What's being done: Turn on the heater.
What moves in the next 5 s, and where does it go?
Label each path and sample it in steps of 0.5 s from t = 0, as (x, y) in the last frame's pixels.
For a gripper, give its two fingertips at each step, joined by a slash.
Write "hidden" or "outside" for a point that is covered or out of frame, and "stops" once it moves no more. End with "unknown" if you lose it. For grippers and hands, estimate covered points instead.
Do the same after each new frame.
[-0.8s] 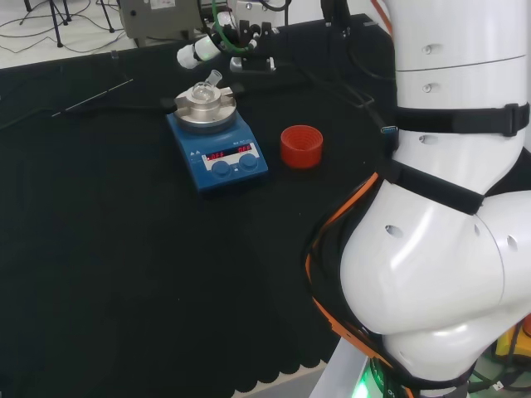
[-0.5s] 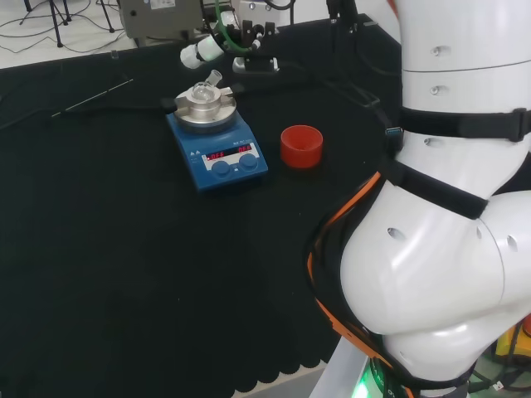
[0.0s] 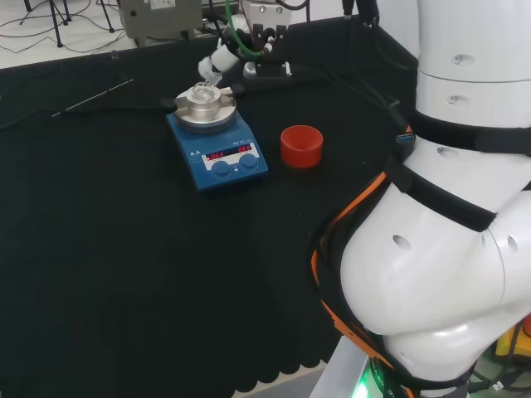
robot gripper: (205, 70)/(211, 61) (233, 92)/(228, 78) (251, 113)/(237, 96) (255, 125)/(237, 106) (256, 132)/(235, 113) (256, 141)/(232, 122) (250, 154)/(226, 137) (249, 164)/(225, 149) (245, 172)/(222, 158) (243, 173)/(220, 160) (243, 176)/(220, 163)

